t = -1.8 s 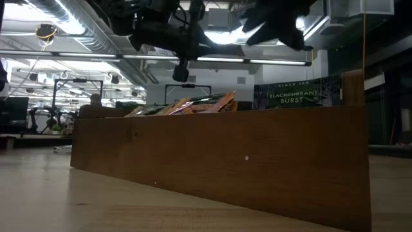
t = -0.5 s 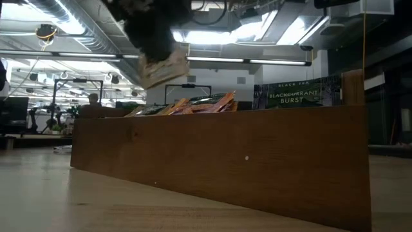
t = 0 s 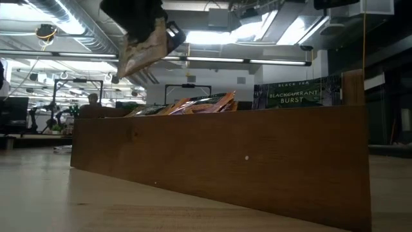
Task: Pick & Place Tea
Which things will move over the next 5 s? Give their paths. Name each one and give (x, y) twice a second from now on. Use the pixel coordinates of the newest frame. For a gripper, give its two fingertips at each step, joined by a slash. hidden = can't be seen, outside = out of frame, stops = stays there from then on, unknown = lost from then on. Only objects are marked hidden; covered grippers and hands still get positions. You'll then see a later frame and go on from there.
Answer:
beige tea packet: (142, 49) (138, 72) (136, 91) (137, 100) (145, 110) (152, 119) stops
robot's left gripper: (146, 40)/(146, 40) (142, 61)/(142, 61) (141, 74)/(141, 74) (144, 92)/(140, 91) (151, 92)/(132, 84) (181, 27)/(171, 11) (226, 20)/outside (232, 40)/(232, 24) (231, 57)/(232, 46) (230, 92)/(234, 86) (230, 101)/(232, 100)
robot's right gripper: outside outside outside outside outside outside outside/(328, 2) outside/(311, 17) (270, 51)/(277, 62) (268, 91)/(275, 97) (260, 118)/(267, 123)

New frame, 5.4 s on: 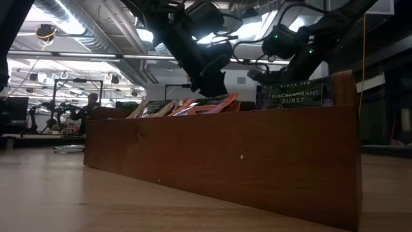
blackcurrant tea packet: hidden hidden hidden hidden hidden hidden hidden hidden hidden (252, 87) (255, 51)
robot's left gripper: (230, 106)/(230, 106) (233, 134)/(233, 134) (233, 147)/(233, 147) (226, 157)/(226, 157) (229, 160)/(229, 160) (229, 160)/(229, 160) (227, 154)/(227, 154) (225, 144)/(225, 144) (235, 131)/(235, 131) (200, 73)/(200, 73) (180, 53)/(180, 52)
robot's right gripper: (256, 121)/(262, 125) (255, 127)/(256, 128) (258, 129)/(259, 130) (257, 128)/(259, 130) (245, 137)/(259, 148) (245, 141)/(253, 147) (250, 141)/(250, 141) (250, 124)/(250, 124) (270, 98)/(270, 98) (263, 79)/(263, 79) (266, 41)/(266, 41)

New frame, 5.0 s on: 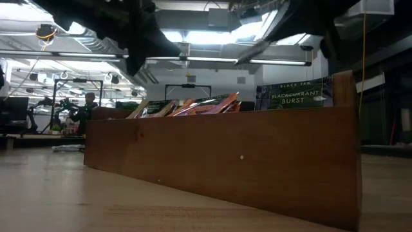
blackcurrant tea packet: (255, 51) (237, 17) (267, 26) (285, 82) (301, 86) (309, 105) stops
robot's left gripper: (180, 53)/(180, 52) (173, 54)/(173, 53) (160, 48)/(160, 47) (153, 26)/(153, 25) (153, 25)/(152, 25) (154, 27)/(154, 27) (139, 54)/(139, 53) (100, 79)/(100, 79) (98, 73)/(98, 73) (104, 71)/(104, 70) (111, 71)/(111, 71)
robot's right gripper: (266, 41)/(266, 41) outside (288, 2)/(288, 2) (302, 59)/(302, 59) (314, 54)/(315, 55) (327, 59)/(333, 70) (312, 17)/(321, 33) (265, 44)/(272, 54) (289, 18)/(288, 35) (195, 71)/(201, 78) (213, 138)/(214, 138)

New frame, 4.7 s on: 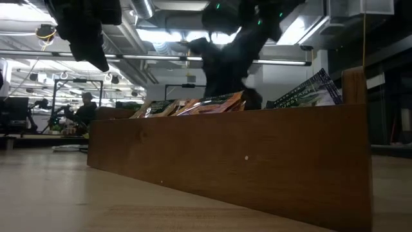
robot's left gripper: (107, 70)/(107, 70) (112, 72)/(112, 72) (112, 72)/(112, 72) (111, 72)/(111, 71) (111, 72)/(111, 72) (103, 78)/(103, 77) (116, 117)/(116, 115) (102, 144)/(106, 139) (98, 150)/(108, 141) (115, 142)/(124, 135) (117, 156)/(119, 155)
robot's right gripper: (202, 109)/(203, 110) (215, 141)/(215, 141) (234, 157)/(234, 157) (292, 159)/(293, 159) (307, 147)/(307, 147) (236, 89)/(238, 91) (202, 64)/(208, 73) (189, 58)/(195, 67) (165, 103)/(166, 104) (172, 121)/(173, 122) (170, 120)/(173, 122)

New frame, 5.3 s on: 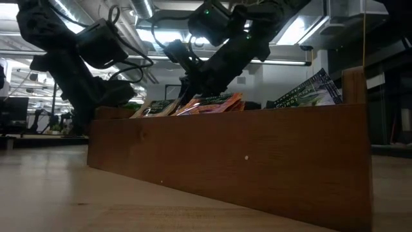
silver-grey tea packet: hidden hidden hidden hidden hidden hidden (182, 47) (181, 34) (179, 11) (180, 2) (185, 2)
robot's left gripper: (118, 160)/(118, 160) (120, 160)/(120, 159) (128, 156)/(128, 156) (139, 151)/(139, 151) (144, 140)/(144, 139) (141, 93)/(142, 93) (137, 72)/(138, 71) (153, 46)/(155, 35) (162, 26)/(162, 15) (177, 2)/outside (177, 1)/outside
robot's right gripper: (169, 118)/(172, 121) (157, 136)/(165, 145) (158, 138)/(174, 154) (158, 142)/(171, 155) (165, 149)/(166, 151) (161, 124)/(162, 125) (181, 65)/(181, 66) (194, 31)/(194, 31) outside outside outside

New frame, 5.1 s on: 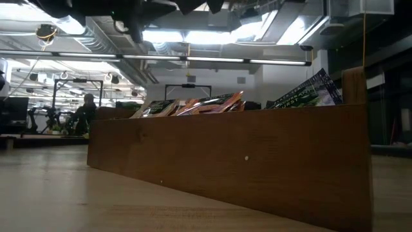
silver-grey tea packet: (185, 2) (183, 4) (182, 5) (181, 3) (181, 3) (181, 2) (182, 7) (188, 14) (194, 13) (198, 9) (197, 11)
robot's left gripper: (176, 7)/outside (176, 10)/outside (176, 9)/(176, 1) (176, 6)/(176, 5) (175, 4)/(175, 4) (174, 1)/(174, 1) (170, 7)/(170, 7) (183, 5)/(183, 5) (190, 2)/(190, 2) (191, 1)/(191, 1) (189, 6)/(189, 5)
robot's right gripper: outside outside outside outside outside outside outside outside/(205, 12) outside/(205, 16) outside/(203, 10) (194, 4)/(194, 4)

